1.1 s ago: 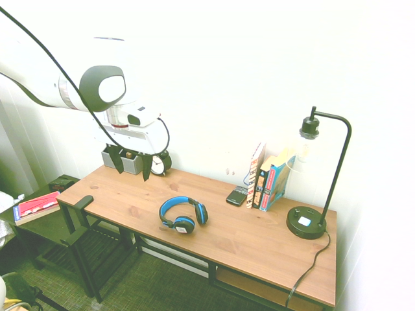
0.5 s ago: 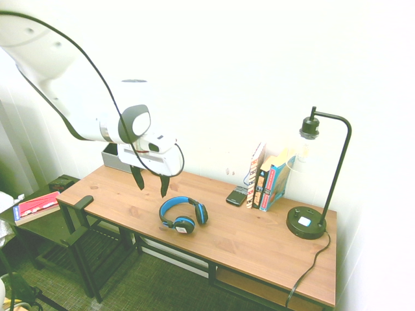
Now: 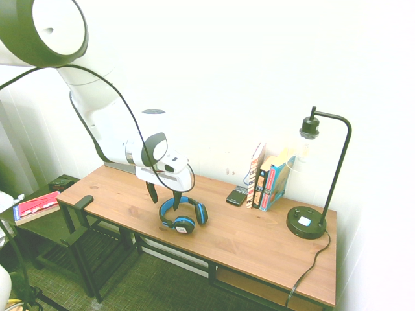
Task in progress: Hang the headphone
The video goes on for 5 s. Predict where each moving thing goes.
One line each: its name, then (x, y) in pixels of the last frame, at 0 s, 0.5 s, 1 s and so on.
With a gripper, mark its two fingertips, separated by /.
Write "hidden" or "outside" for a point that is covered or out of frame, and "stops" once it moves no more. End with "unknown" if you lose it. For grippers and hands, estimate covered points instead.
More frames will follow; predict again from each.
blue and black headphones: (184, 215) (184, 215) (184, 215) (162, 201) (140, 186) (106, 205) (63, 234) (71, 243) (76, 246) (79, 250) (82, 251)
gripper: (175, 207)/(157, 200) (179, 206)/(161, 200) (175, 206)/(165, 202) (172, 202)/(168, 200) (134, 171)/(134, 171) (69, 192)/(68, 192) (35, 225)/(34, 225) (55, 236)/(54, 236) (60, 236)/(59, 236) (65, 236)/(58, 235) (68, 212)/(56, 209)

